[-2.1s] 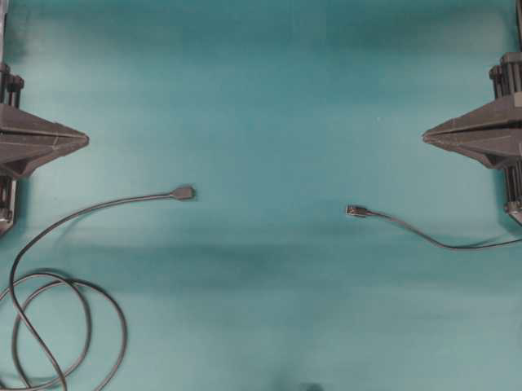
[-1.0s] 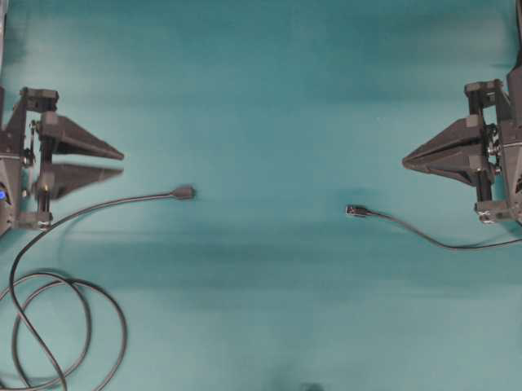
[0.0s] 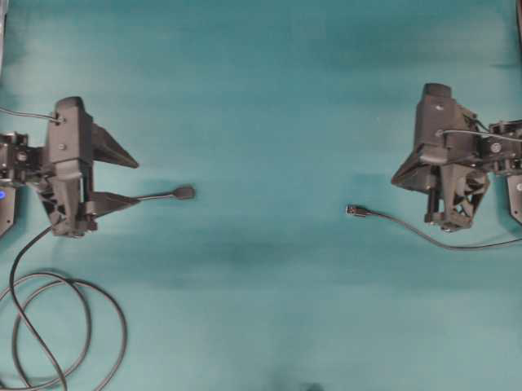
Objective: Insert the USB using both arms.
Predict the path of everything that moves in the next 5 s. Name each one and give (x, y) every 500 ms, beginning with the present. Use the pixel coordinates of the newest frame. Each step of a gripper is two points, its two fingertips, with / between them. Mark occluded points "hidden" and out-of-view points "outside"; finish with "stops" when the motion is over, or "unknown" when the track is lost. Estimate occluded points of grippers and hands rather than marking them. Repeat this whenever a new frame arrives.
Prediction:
robot's left gripper: (142, 154)/(143, 204) (154, 156)/(157, 205) (159, 156)/(160, 205) (159, 157)/(160, 206) (158, 157)/(160, 206) (156, 159)/(157, 206) (161, 165)/(161, 211) (173, 170)/(173, 210) (182, 164)/(183, 195) (185, 172)/(186, 200) (179, 182)/(179, 196)
robot's right gripper: (392, 174)/(394, 162) (378, 215)/(382, 178) (363, 218)/(368, 186) (366, 213)/(371, 186) (356, 213)/(361, 186) (359, 206)/(362, 192) (362, 209)/(364, 195) stops

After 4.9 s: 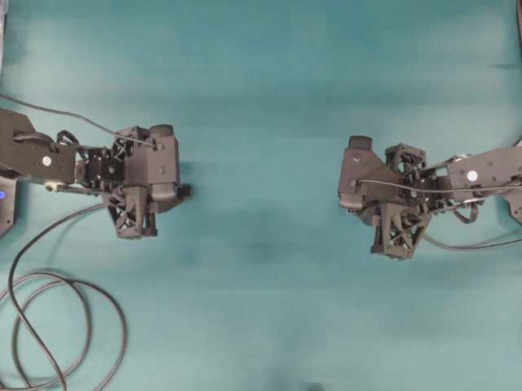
black USB socket: (181, 193) (180, 194) (172, 201) (172, 206) (165, 226) (157, 254) (180, 268) (217, 256) (243, 242) (261, 228) (272, 228)
black USB plug with metal tip: (357, 210) (357, 210) (359, 216) (356, 205) (350, 186) (358, 164) (355, 162) (344, 172) (327, 194) (313, 206) (306, 210)
robot's left gripper: (179, 181)/(180, 195) (180, 183)/(180, 195) (171, 188)/(171, 199) (179, 189)/(182, 199) (160, 218)/(162, 223) (148, 243)/(148, 244) (208, 252)/(207, 250) (220, 253)/(218, 249) (240, 240)/(239, 235) (259, 227)/(258, 222) (273, 230)/(272, 224)
robot's right gripper: (363, 211)/(365, 197) (362, 211)/(364, 198) (363, 209)/(363, 194) (360, 206)/(358, 190) (354, 185)/(352, 169) (367, 159)/(368, 143) (382, 143)/(382, 129) (366, 162)/(363, 150) (339, 189)/(335, 178) (327, 197)/(324, 187) (321, 200)/(318, 190)

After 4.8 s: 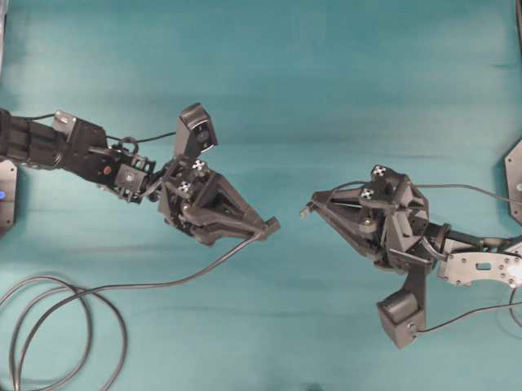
black USB socket: (269, 227) (277, 228) (279, 233) (280, 229) (282, 227) (285, 223) (290, 218) (296, 212) (302, 207) (303, 206) (294, 209)
black USB plug with metal tip: (308, 209) (302, 213) (298, 213) (298, 213) (298, 213) (302, 213) (306, 209) (310, 204) (314, 200) (315, 200) (306, 204)
robot's left gripper: (267, 230)/(266, 224) (275, 230)/(274, 225) (277, 237)/(276, 232) (278, 232)/(277, 226) (281, 227)/(281, 222) (283, 223)/(282, 217) (289, 221)/(289, 215) (293, 207)/(294, 203) (304, 204)/(305, 200) (305, 204)/(306, 200) (298, 196)/(299, 192)
robot's right gripper: (324, 199)/(320, 189) (317, 202)/(314, 193) (313, 202)/(310, 193) (313, 202)/(309, 193) (313, 204)/(309, 194) (317, 207)/(314, 197) (318, 206)/(314, 196) (321, 203)/(317, 193) (322, 201)/(319, 191) (322, 201)/(319, 191) (325, 200)/(322, 187)

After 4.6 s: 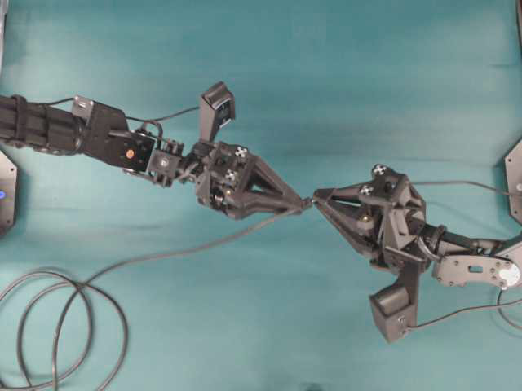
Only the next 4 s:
black USB socket: (303, 205) (292, 209) (280, 213) (268, 217) (263, 216) (259, 215) stops
black USB plug with metal tip: (315, 200) (304, 204) (294, 209) (283, 214) (278, 213) (273, 212) stops
robot's left gripper: (302, 201)/(303, 197) (299, 197)/(300, 194) (288, 194)/(288, 193) (269, 204)/(270, 212) (249, 203)/(251, 214) (260, 193)/(264, 219) (256, 179)/(266, 228) (192, 152)/(196, 208) (104, 114)/(98, 178)
robot's right gripper: (324, 200)/(321, 190) (327, 207)/(322, 182) (347, 202)/(352, 160) (401, 191)/(415, 128) (433, 147)/(453, 85) (434, 146)/(454, 84) (466, 129)/(481, 71) (468, 171)/(468, 116) (466, 137)/(475, 85)

